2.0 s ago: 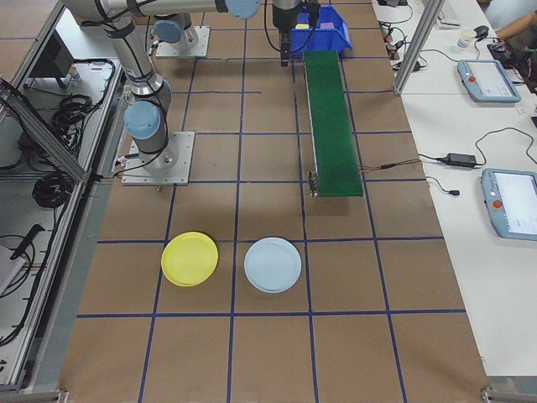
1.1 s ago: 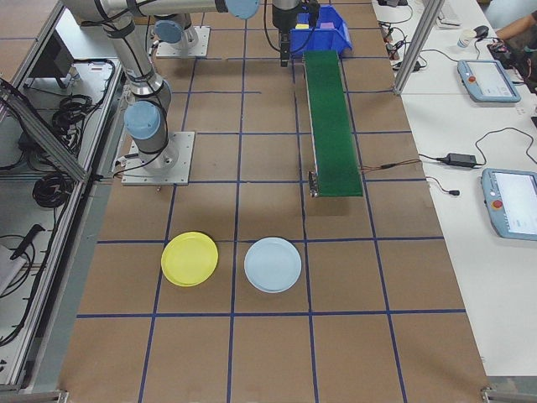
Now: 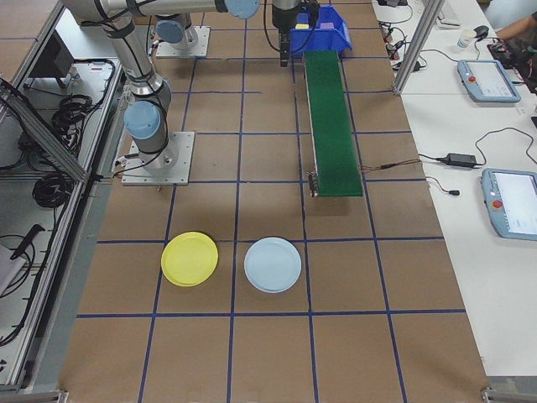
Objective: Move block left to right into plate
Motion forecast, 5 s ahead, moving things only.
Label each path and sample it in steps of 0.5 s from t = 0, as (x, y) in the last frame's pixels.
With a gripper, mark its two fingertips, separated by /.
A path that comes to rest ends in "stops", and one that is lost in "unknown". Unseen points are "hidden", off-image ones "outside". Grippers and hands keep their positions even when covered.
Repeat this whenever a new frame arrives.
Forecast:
purple block: (327, 29) (327, 29) (327, 29) (327, 29) (328, 23) (329, 17) (328, 13) (322, 13) (320, 42) (321, 52) (323, 59)
right gripper: outside outside outside (335, 25)/(334, 19) (334, 23)/(333, 17) (334, 20)/(333, 14) (330, 19)/(330, 12) (323, 21)/(323, 13) (321, 48)/(321, 40) outside outside

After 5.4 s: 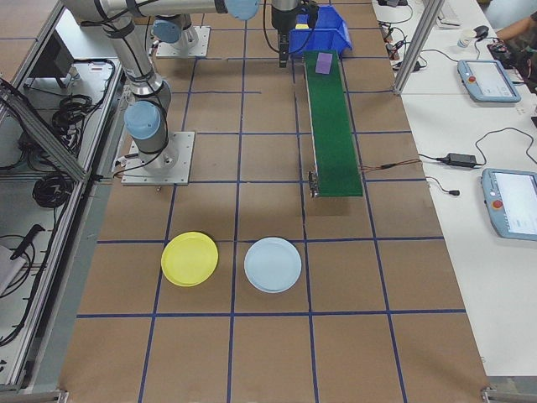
purple block: (324, 63) (325, 68) (325, 73) (326, 79) (327, 84) (328, 89) (328, 95) (330, 101) (331, 107) (331, 114) (332, 120)
yellow block: (302, 29) (302, 29) (302, 29) (303, 25) (303, 21) (310, 14) (318, 15) (321, 37) (324, 57) (324, 62) (325, 67)
left gripper: (283, 67)/(283, 60) (283, 67)/(283, 60) (283, 67)/(283, 60) (283, 67)/(283, 60) (283, 67)/(283, 60) (283, 67)/(283, 60) (283, 67)/(283, 60) (283, 67)/(283, 60) (285, 70)/(285, 62) (303, 91)/(303, 82) (321, 112)/(321, 103)
right gripper: outside outside outside outside outside (312, 18)/(311, 11) (320, 18)/(319, 11) (323, 38)/(323, 31) (326, 56)/(326, 48) outside outside

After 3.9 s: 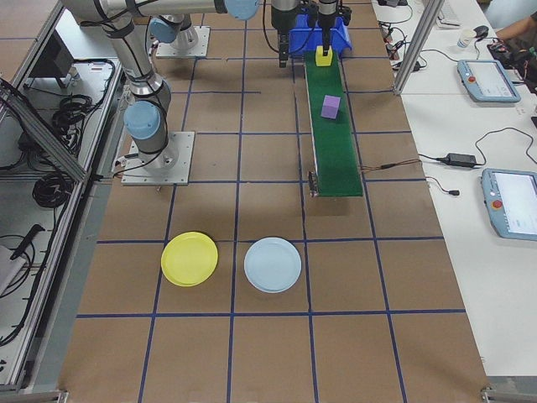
purple block: (331, 107) (331, 113) (332, 119) (333, 125) (334, 132) (335, 138) (336, 143) (332, 156) (312, 190) (292, 224) (276, 249)
yellow block: (324, 56) (324, 61) (325, 67) (325, 72) hidden hidden hidden (329, 88) (330, 95) (331, 101) (332, 107)
left gripper: (283, 67)/(283, 60) (301, 88)/(301, 80) (319, 109)/(319, 100) (336, 131)/(336, 121) (345, 143)/(345, 133) (345, 150)/(344, 139) (342, 155)/(342, 143) (336, 167)/(335, 154) (318, 200)/(315, 188) (299, 233)/(296, 222) (283, 258)/(279, 246)

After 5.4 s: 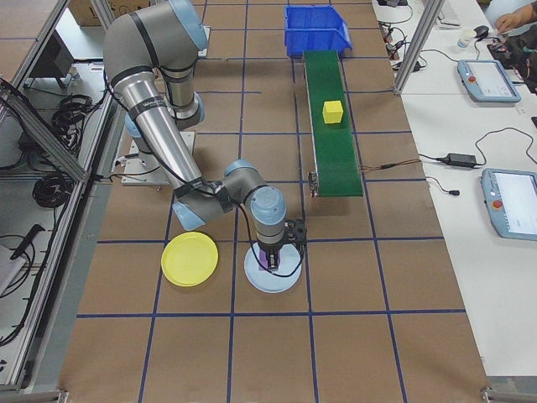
purple block: (268, 258) (276, 257) (284, 256) (289, 255) stops
yellow block: (332, 112) hidden hidden hidden hidden hidden (338, 151) (339, 156) (323, 165) (292, 182) (237, 215)
left gripper: (273, 268)/(271, 254) (303, 238)/(300, 225) (333, 208)/(328, 195) (348, 187)/(343, 175) (346, 176)/(342, 164) (344, 166)/(342, 154) (342, 161)/(341, 149) (340, 164)/(339, 153) (323, 172)/(323, 162) (290, 188)/(292, 178) (235, 221)/(240, 212)

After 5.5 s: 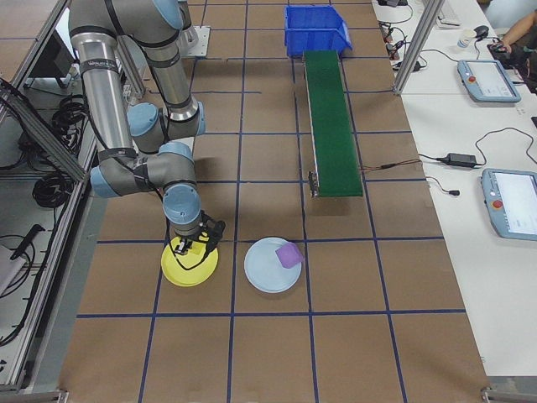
yellow block: (184, 249) (181, 259) (178, 269) stops
left gripper: (180, 253)/(188, 244) (175, 258)/(186, 248) (170, 263)/(183, 251) (200, 240)/(210, 230) (236, 207)/(240, 198) (258, 158)/(261, 149) (277, 72)/(278, 64) (285, 56)/(286, 49) (291, 47)/(291, 40) stops

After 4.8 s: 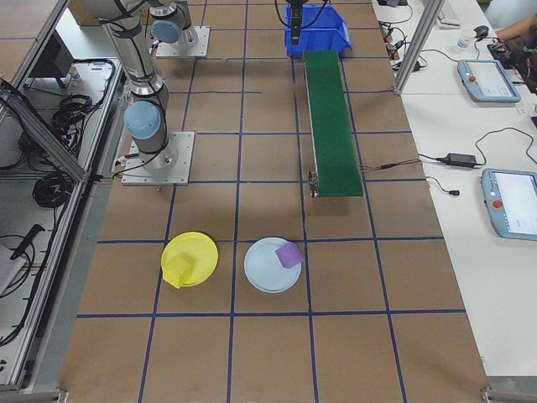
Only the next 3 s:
left gripper: (294, 44)/(294, 38) (293, 44)/(293, 38) (293, 48)/(293, 41) (292, 52)/(292, 44) (292, 55)/(292, 48) stops

